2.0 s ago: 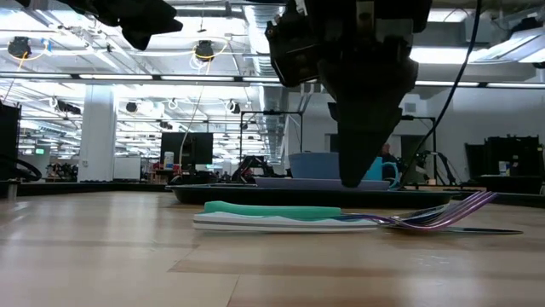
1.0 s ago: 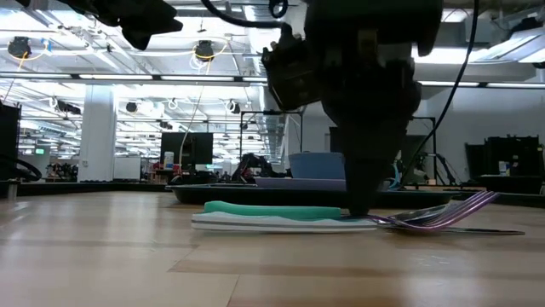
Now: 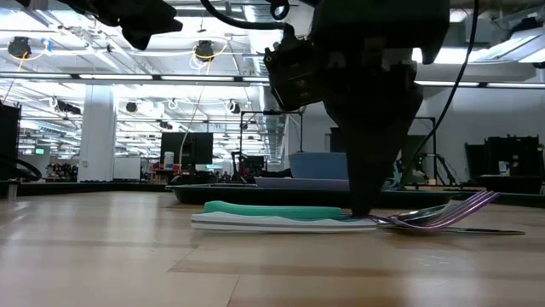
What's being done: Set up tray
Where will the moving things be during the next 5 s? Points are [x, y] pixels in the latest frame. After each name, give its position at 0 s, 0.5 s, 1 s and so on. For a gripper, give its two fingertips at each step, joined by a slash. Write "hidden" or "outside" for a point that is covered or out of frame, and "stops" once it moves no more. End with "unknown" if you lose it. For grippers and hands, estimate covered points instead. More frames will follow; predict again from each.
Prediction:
iridescent metal fork: [386, 217] [388, 218] [390, 218] [395, 220] [390, 213] [369, 192] [362, 168] [363, 151] [361, 187] [358, 212] [356, 212]
robot's right gripper: [360, 212]/[360, 215] [354, 211]/[355, 214] [368, 222]/[367, 224] [366, 222]/[366, 224] [367, 223]/[367, 223] [367, 209]/[367, 209] [364, 156]/[364, 156] [361, 147]/[361, 147] [346, 150]/[346, 150] [338, 152]/[338, 152] [341, 181]/[340, 184]

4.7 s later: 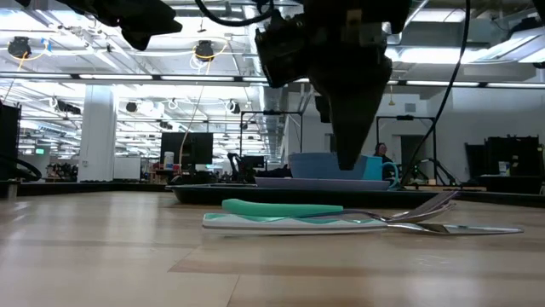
spoon with green handle: [332, 210] [332, 210] [334, 210] [337, 209] [340, 209] [340, 209] [348, 202] [349, 202] [350, 201] [345, 202] [345, 202]
robot's right gripper: [346, 167]/[346, 168] [339, 185]/[339, 188] [348, 228]/[347, 229] [348, 204]/[346, 205] [356, 206]/[354, 206] [349, 206]/[347, 206] [351, 224]/[349, 224] [353, 227]/[351, 226] [351, 220]/[349, 220] [343, 213]/[341, 212] [343, 212]/[341, 211]

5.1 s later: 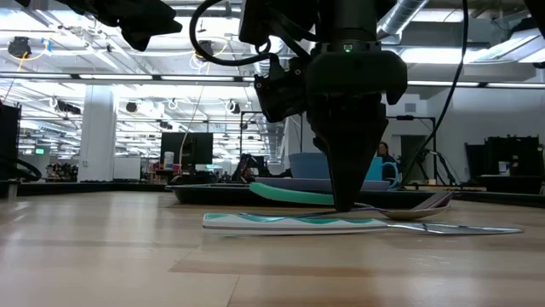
iridescent metal fork: [354, 210] [354, 210] [353, 210] [355, 209] [345, 183] [329, 143] [314, 105] [314, 107] [304, 103] [299, 101] [293, 99]
robot's left gripper: [183, 26]/[177, 15] [183, 26]/[177, 15] [182, 28]/[176, 17] [182, 28]/[176, 18] [182, 29]/[176, 18] [179, 51]/[171, 42] [194, 74]/[182, 65] [194, 69]/[179, 59] [238, 102]/[230, 91] [255, 92]/[248, 77] [253, 111]/[249, 97]
robot's right gripper: [343, 211]/[342, 210] [337, 182]/[335, 184] [354, 221]/[351, 220] [350, 220]/[350, 220] [346, 205]/[346, 205] [327, 134]/[327, 135] [315, 112]/[315, 112] [322, 113]/[322, 113] [310, 108]/[310, 108] [305, 106]/[304, 105] [301, 104]/[300, 104]

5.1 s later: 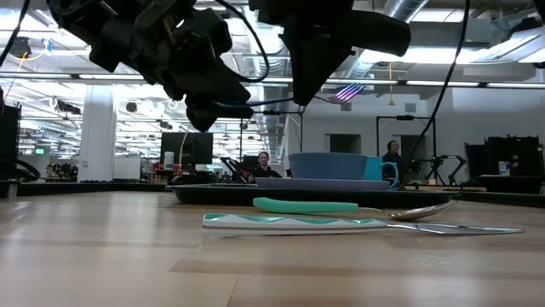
iridescent metal fork: [292, 99] [289, 98] [286, 97] [276, 89] [279, 114] [280, 123] [250, 84] [226, 67] [228, 125] [227, 157] [230, 159]
robot's left gripper: [253, 112]/[249, 99] [246, 109]/[242, 100] [243, 116]/[243, 115] [247, 107]/[247, 107] [236, 142]/[236, 142] [242, 146]/[242, 146] [242, 67]/[242, 67] [220, 71]/[220, 71] [235, 129]/[235, 129] [232, 154]/[232, 154] [234, 152]/[234, 152]
robot's right gripper: [301, 104]/[300, 104] [295, 102]/[294, 102] [291, 101]/[290, 100] [285, 101]/[280, 97] [284, 94]/[271, 83] [328, 85]/[315, 76] [355, 71]/[350, 63] [346, 106]/[352, 104] [345, 113]/[350, 109] stops

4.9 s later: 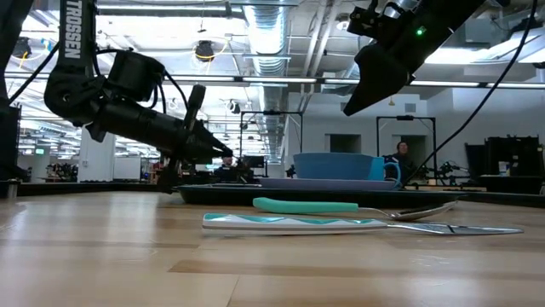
iridescent metal fork: [228, 159] [234, 160] [233, 162] [233, 166] stops
robot's right gripper: [345, 114]/[350, 110] [345, 114]/[350, 110] [345, 114]/[350, 110] [344, 113]/[349, 110] [351, 114]/[355, 113] [412, 102]/[401, 110] [418, 149]/[407, 151] [425, 175]/[414, 175] [429, 189]/[418, 188] stops

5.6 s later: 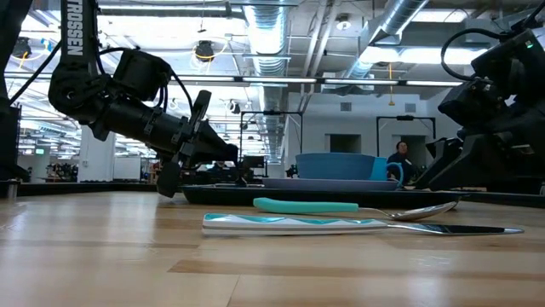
robot's left gripper: [237, 158]/[237, 157] [237, 158]/[237, 157] [236, 154]/[236, 153] [234, 161]/[238, 146] [234, 163]/[240, 142] [235, 162]/[240, 142] [237, 157]/[241, 137] [237, 155]/[241, 136] [237, 154]/[241, 135] [236, 157]/[240, 141] [235, 159]/[239, 147]

